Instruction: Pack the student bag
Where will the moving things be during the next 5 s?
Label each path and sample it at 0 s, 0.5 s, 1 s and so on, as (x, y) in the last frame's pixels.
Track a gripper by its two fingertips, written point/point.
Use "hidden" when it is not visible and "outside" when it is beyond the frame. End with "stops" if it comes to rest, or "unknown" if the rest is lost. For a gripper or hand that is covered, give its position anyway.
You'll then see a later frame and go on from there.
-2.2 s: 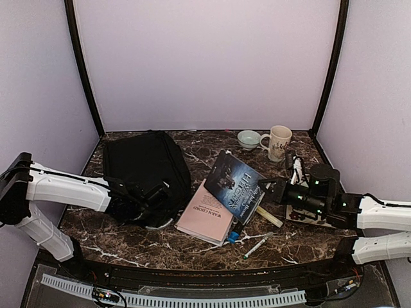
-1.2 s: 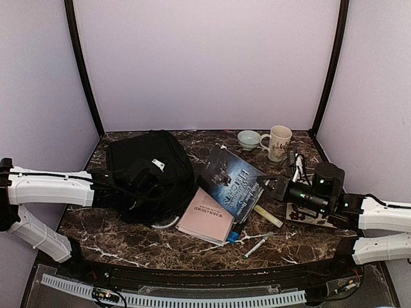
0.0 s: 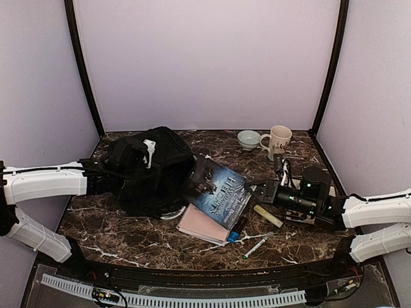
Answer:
black backpack: (152, 172) (154, 171) (156, 171) (158, 170) (158, 170) (160, 168) (165, 161) (160, 163) (151, 170) (149, 178) (146, 181)
blue Wuthering Heights book: (216, 191) (203, 200) (191, 200) (181, 199) (179, 195) (185, 185) (191, 172) (179, 165) (164, 167) (162, 181) (161, 184)
left gripper: (166, 170)/(166, 173) (166, 168)/(166, 171) (165, 170)/(165, 173) (163, 170)/(163, 173) (162, 168)/(161, 172) (164, 160)/(164, 163) (171, 148)/(171, 151) (171, 147)/(171, 151) (166, 149)/(166, 152) (168, 158)/(168, 161) (171, 170)/(170, 174)
right gripper: (245, 185)/(247, 189) (231, 188)/(232, 192) (216, 186)/(218, 190) (205, 181)/(207, 185) (203, 177)/(205, 181) (211, 168)/(213, 172) (217, 160)/(219, 164) (201, 151)/(203, 155) (183, 143)/(184, 150) (189, 150)/(190, 161) (225, 167)/(225, 177)

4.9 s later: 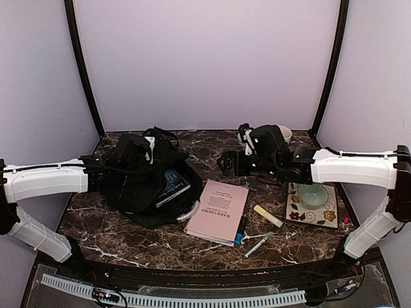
black backpack: (148, 180) (143, 181) (143, 182) (143, 182) (142, 182) stops
pink Warm Chord book: (217, 212) (217, 212) (217, 212) (216, 212) (209, 209) (213, 202) (219, 197) (217, 198) (220, 194) (220, 204) (210, 218)
left gripper: (171, 166)/(170, 169) (171, 182)/(170, 185) (173, 191)/(171, 194) (173, 192)/(172, 195) (175, 197)/(174, 201) (172, 191)/(171, 194) (167, 184)/(166, 188) (165, 183)/(165, 186) (164, 182)/(163, 185) (162, 181)/(161, 184) (160, 181)/(160, 184)
right gripper: (218, 158)/(219, 168) (238, 190)/(240, 200) (240, 207)/(241, 217) (230, 210)/(233, 217) (228, 210)/(231, 214) (232, 201)/(234, 205) (237, 195)/(239, 199) (236, 196)/(238, 199) (241, 192)/(243, 196) (242, 200)/(244, 204) (231, 212)/(233, 216)

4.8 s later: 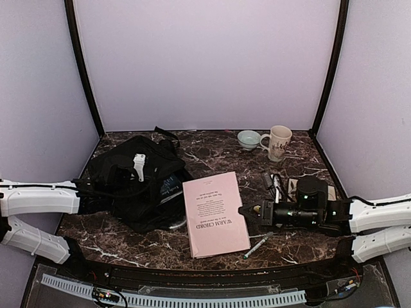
black backpack: (139, 182) (140, 184) (141, 185) (142, 187) (143, 189) (144, 189) (144, 189) (144, 189) (144, 188) (142, 188) (137, 186)
blue Wuthering Heights book: (159, 186) (159, 186) hidden hidden hidden hidden hidden hidden (164, 193) hidden hidden
pink Warm Chord book: (216, 215) (204, 221) (190, 219) (175, 216) (165, 214) (165, 214) (165, 214) (164, 212) (161, 207) (155, 197) (149, 190)
left gripper: (161, 180)/(160, 184) (160, 182)/(159, 185) (160, 184)/(160, 188) (160, 187)/(160, 190) (161, 190)/(161, 193) (161, 190)/(161, 193) (161, 190)/(161, 193) (162, 190)/(162, 193) stops
right gripper: (238, 209)/(240, 213) (223, 215)/(225, 219) (208, 208)/(209, 212) (192, 201)/(194, 205) (184, 192)/(186, 197) (193, 197)/(194, 207) (193, 229)/(195, 236) (186, 240)/(189, 245) (178, 227)/(181, 231) (174, 210)/(176, 215) (172, 199)/(174, 204)

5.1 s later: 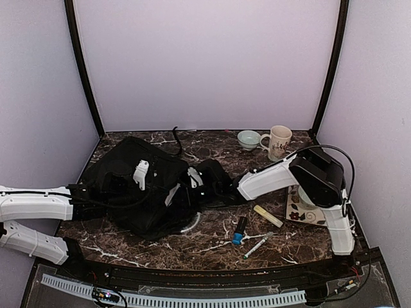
black backpack: (137, 186) (143, 188) (146, 189) (145, 189) (152, 189) (166, 189) (171, 188) stops
pink Warm Chord book: (148, 189) (154, 191) (157, 192) (156, 193) (164, 195) (178, 194) hidden hidden hidden hidden hidden
left gripper: (165, 189)/(165, 193) (169, 194)/(169, 197) (169, 199)/(169, 203) (166, 201)/(166, 204) (173, 204)/(172, 207) (188, 203)/(187, 206) (186, 190)/(191, 196) (166, 182)/(177, 191) (151, 196)/(155, 207) (138, 206)/(137, 218) (132, 205)/(132, 215)
right gripper: (173, 197)/(175, 201) (188, 189)/(189, 196) (190, 186)/(191, 195) (188, 191)/(190, 198) (198, 197)/(200, 203) (214, 200)/(215, 204) (222, 198)/(223, 203) (220, 205)/(221, 212) (202, 228)/(205, 234) (181, 247)/(186, 253) (161, 249)/(167, 255)

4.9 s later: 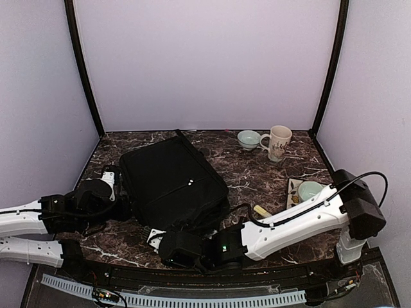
black backpack: (171, 188) (171, 186) (174, 181) (176, 175) (178, 170) (179, 170) (180, 170) (180, 170) (178, 171) (177, 173) (178, 176)
left gripper: (132, 204)/(132, 216) (133, 207)/(132, 215) (138, 209)/(137, 213) (145, 205)/(145, 208) (152, 199)/(152, 202) (156, 199)/(156, 202) (159, 200)/(159, 202) (159, 199)/(159, 201) (155, 198)/(156, 202) (153, 198)/(153, 204) (149, 195)/(147, 203)
right gripper: (162, 252)/(169, 259) (157, 239)/(163, 245) (164, 233)/(167, 238) (173, 220)/(175, 224) (182, 207)/(185, 210) (188, 204)/(190, 208) (190, 202)/(193, 205) (191, 201)/(194, 204) (195, 197)/(198, 202) (198, 201)/(201, 208) (194, 222)/(198, 228)

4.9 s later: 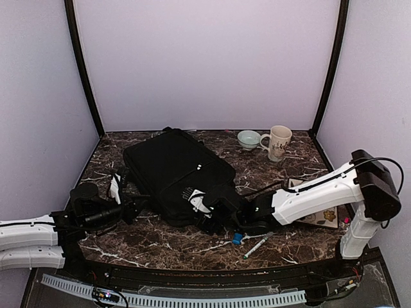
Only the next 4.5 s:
left gripper: (150, 196)/(147, 203) (147, 194)/(145, 201) (153, 206)/(150, 214) (159, 213)/(156, 219) (163, 215)/(161, 219) (165, 217)/(163, 221) (169, 222)/(166, 228) (185, 225)/(181, 232) (194, 224)/(188, 234) (204, 237)/(204, 244)
right gripper: (195, 221)/(199, 228) (189, 224)/(193, 229) (189, 223)/(192, 226) (190, 221)/(193, 224) (191, 220)/(193, 223) (190, 220)/(193, 223) (189, 219)/(191, 222) (195, 217)/(197, 221) (208, 212)/(212, 220) (219, 219)/(224, 229)

